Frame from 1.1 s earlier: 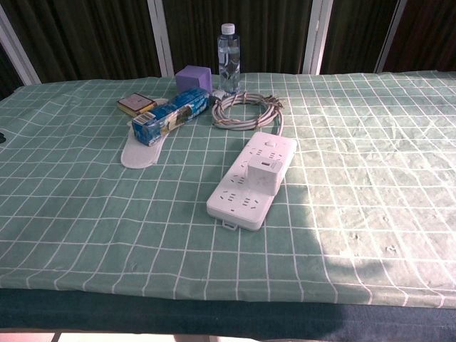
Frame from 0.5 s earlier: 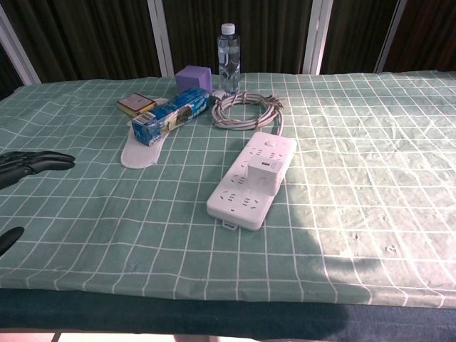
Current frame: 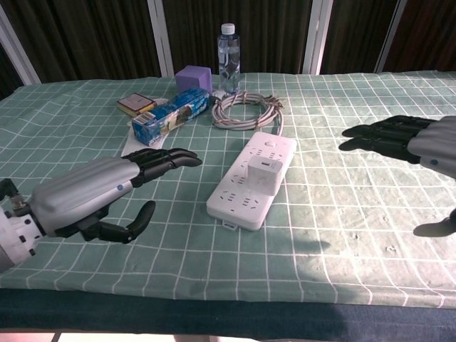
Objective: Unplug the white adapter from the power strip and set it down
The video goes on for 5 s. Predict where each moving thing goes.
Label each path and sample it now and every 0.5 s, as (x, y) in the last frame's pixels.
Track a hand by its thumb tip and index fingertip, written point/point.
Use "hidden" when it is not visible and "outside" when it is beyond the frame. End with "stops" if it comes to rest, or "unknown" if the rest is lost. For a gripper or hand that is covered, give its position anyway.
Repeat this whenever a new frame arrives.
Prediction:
white adapter: (264, 175) (264, 175) (264, 175) (265, 175) (264, 176) (261, 179) (261, 179) (261, 175) (264, 173) (269, 169) (270, 162)
left robot hand: (152, 202)/(202, 162) (195, 208)/(234, 176) (211, 233)/(252, 202) (212, 239)/(254, 208) (210, 242)/(253, 210) (207, 244)/(251, 212) (207, 244)/(251, 213) (207, 244)/(252, 211) (210, 245)/(255, 210) (215, 246)/(260, 212) (217, 248)/(261, 217)
right robot hand: (415, 232)/(339, 148) (347, 215)/(282, 146) (331, 217)/(271, 152) (308, 218)/(250, 153) (289, 211)/(237, 159) (276, 202)/(239, 170) (272, 200)/(242, 175) (271, 197)/(242, 173) (274, 195)/(245, 169) (277, 192)/(250, 165) (278, 186)/(250, 157)

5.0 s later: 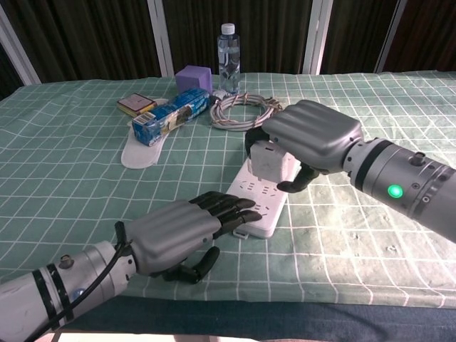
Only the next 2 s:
white adapter: (270, 162) (348, 150) (400, 180) (383, 200) (379, 204)
left robot hand: (217, 248)/(261, 217) (207, 229)/(252, 197) (187, 204)/(233, 171) (133, 178)/(181, 136) outside
right robot hand: (278, 186)/(250, 157) (360, 171)/(326, 146) (422, 195)/(375, 177) (445, 202)/(364, 149) outside

